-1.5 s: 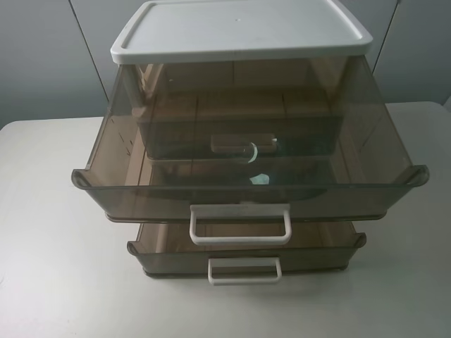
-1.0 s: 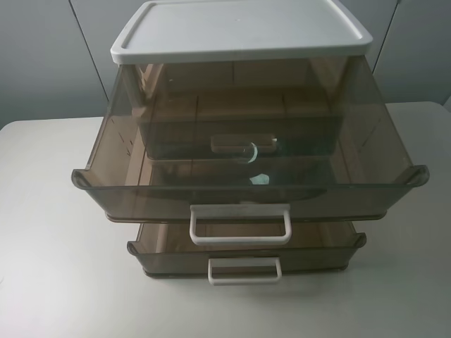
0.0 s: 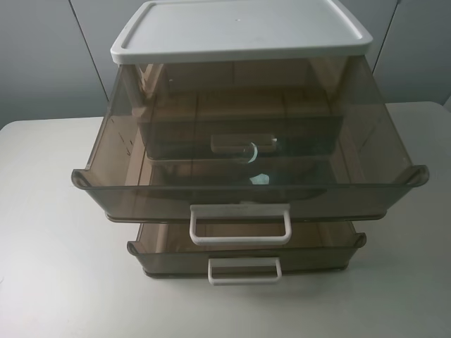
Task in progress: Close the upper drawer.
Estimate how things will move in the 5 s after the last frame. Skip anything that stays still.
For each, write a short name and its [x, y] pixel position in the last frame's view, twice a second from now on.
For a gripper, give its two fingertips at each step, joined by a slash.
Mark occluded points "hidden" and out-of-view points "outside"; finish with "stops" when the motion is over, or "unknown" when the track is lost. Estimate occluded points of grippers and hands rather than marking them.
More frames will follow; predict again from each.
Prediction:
translucent brown drawer with white handle: [247, 144] [247, 144] [247, 144] [247, 144] [247, 144] [247, 144] [247, 144] [247, 144] [246, 143] [245, 141] [243, 135]
black robot gripper: outside outside outside outside outside [275, 244]/[331, 337] [264, 262]/[285, 337] [256, 268]/[281, 337] [254, 261]/[278, 337] [254, 245]/[277, 337] [250, 233]/[272, 337]

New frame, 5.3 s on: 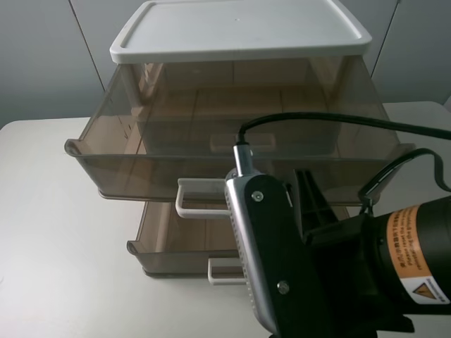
translucent brown drawer with white handle: [240, 131] [239, 124] [242, 119] [243, 115] [244, 109] [245, 103] [245, 99] [245, 97] [244, 96] [243, 93] [242, 90]
black robot gripper: [247, 227]/[268, 337] [244, 208]/[260, 320] [254, 191]/[253, 301] [249, 181]/[232, 288] [249, 165]/[227, 266] [248, 144]/[223, 235] [244, 129]/[215, 212] [235, 127]/[204, 207] [219, 128]/[188, 206] [214, 122]/[182, 196] [215, 116]/[183, 187]

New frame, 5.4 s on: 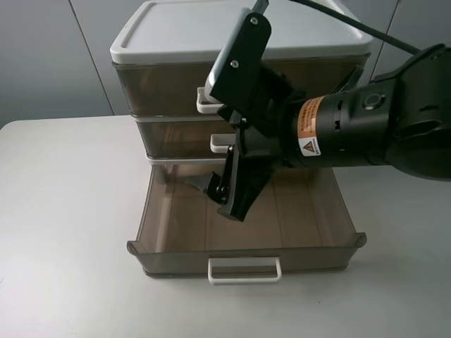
black robot gripper: [217, 111]/[185, 181] [216, 111]/[187, 180] [219, 96]/[185, 165] [242, 80]/[197, 153] outside outside outside outside outside outside outside

